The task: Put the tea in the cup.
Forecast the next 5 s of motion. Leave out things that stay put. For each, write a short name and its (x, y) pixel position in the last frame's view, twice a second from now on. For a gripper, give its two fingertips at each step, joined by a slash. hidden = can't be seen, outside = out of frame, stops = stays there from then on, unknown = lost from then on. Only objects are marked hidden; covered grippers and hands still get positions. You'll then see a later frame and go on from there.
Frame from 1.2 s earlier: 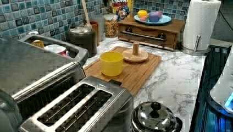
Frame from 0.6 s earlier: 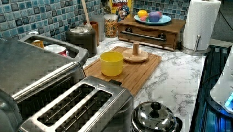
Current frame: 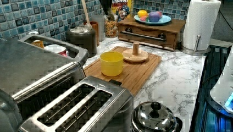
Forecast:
tea bag: (111, 15) (118, 33) (121, 48) (114, 59) hidden hidden hidden hidden hidden hidden hidden
black robot gripper: (107, 15)/(110, 14) (114, 33)/(116, 31) (116, 47)/(119, 46) (106, 46)/(117, 41) (101, 41)/(118, 35) (102, 41)/(119, 36) (104, 42)/(120, 36) (104, 43)/(120, 37) (105, 43)/(121, 37) (103, 43)/(120, 37) (103, 43)/(119, 37)

